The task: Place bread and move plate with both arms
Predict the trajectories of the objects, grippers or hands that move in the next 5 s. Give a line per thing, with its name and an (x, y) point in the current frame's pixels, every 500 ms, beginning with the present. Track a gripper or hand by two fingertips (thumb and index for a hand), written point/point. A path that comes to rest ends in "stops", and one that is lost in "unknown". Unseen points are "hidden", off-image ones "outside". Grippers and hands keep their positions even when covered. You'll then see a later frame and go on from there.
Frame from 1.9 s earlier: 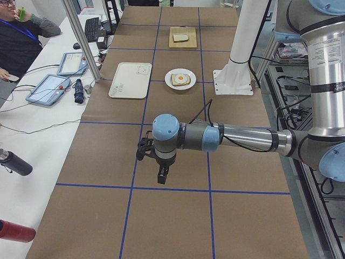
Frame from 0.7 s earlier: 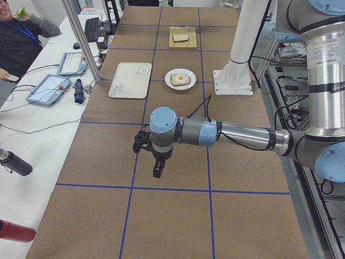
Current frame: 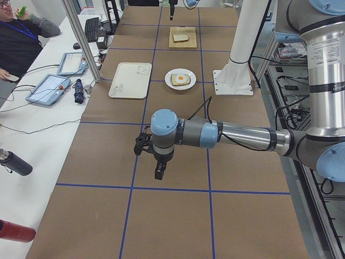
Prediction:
plain bread slice: (181, 38) (181, 38) (181, 38) (181, 38) (181, 38) (181, 36) (180, 34) (177, 32) (173, 42) (173, 53) (177, 63)
human hand on the right: (19, 13)/(16, 11) (19, 15)/(15, 13) (18, 16)/(15, 15) (18, 17)/(15, 16) (18, 17)/(15, 17) (18, 17)/(14, 17) (18, 17)/(13, 19) (20, 18)/(16, 24) stops
robot's right gripper: (171, 20)/(171, 17) (173, 31)/(174, 29) (176, 35)/(176, 33) (177, 38)/(177, 36) (178, 38)/(178, 37) (179, 37)/(179, 37) (178, 31)/(178, 31) (173, 29)/(173, 29) (166, 35)/(166, 35) (171, 53)/(171, 53) (176, 68)/(176, 68)

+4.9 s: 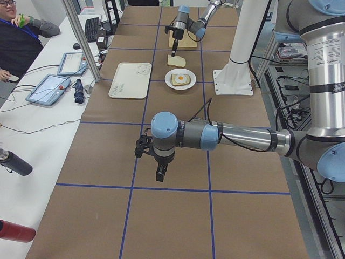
plain bread slice: (176, 61) (178, 68) (180, 74) (181, 78) stops
robot's left gripper: (162, 178)/(167, 160) (162, 178)/(167, 160) (162, 179)/(167, 160) (161, 178)/(166, 160) (158, 175)/(164, 157) (139, 158)/(148, 141) (128, 144)/(139, 129) (140, 123)/(150, 108) (156, 107)/(161, 93) (171, 100)/(173, 87) (180, 95)/(180, 83)
robot's right gripper: (176, 65)/(176, 65) (178, 72)/(178, 72) (178, 73)/(178, 73) (169, 63)/(169, 63) (155, 40)/(157, 39) (157, 24)/(157, 20) (173, 11)/(171, 6) (180, 5)/(179, 0) stops

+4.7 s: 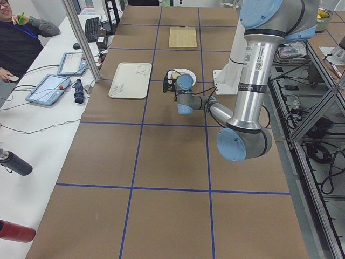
plain bread slice: (181, 78) (181, 78) (181, 78) (181, 78) (181, 78) (181, 77) (180, 74) (174, 67) (165, 62) (151, 66) (137, 70)
round white plate: (180, 79) (180, 79) (180, 79) (180, 79) (180, 79) (181, 78) (180, 75) (173, 68) (164, 64) (151, 68) (137, 72)
bread slice with fried egg: (181, 80) (181, 80) (181, 80) (181, 80) (181, 79) (181, 78) (180, 76) (173, 69) (164, 64) (151, 68) (137, 72)
robot's left gripper: (175, 98)/(176, 85) (181, 93)/(181, 84) (181, 91)/(181, 85) (182, 91)/(183, 86) (184, 90)/(184, 87) (184, 88)/(185, 86) (185, 83)/(185, 83) (183, 77)/(182, 76) (173, 69)/(173, 69) (160, 69)/(159, 68) (147, 74)/(147, 74)

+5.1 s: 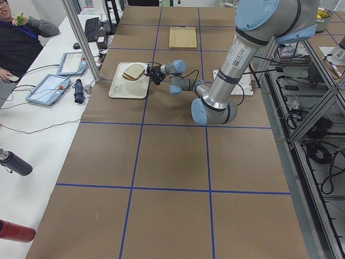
robot's left gripper: (146, 75)/(146, 75) (144, 76)/(144, 75) (145, 78)/(142, 74) (153, 78)/(146, 67) (162, 76)/(157, 64) (164, 85)/(165, 74) (161, 93)/(166, 85) (150, 103)/(157, 97) (137, 129)/(147, 119) (142, 160)/(150, 144) (150, 177)/(156, 158)

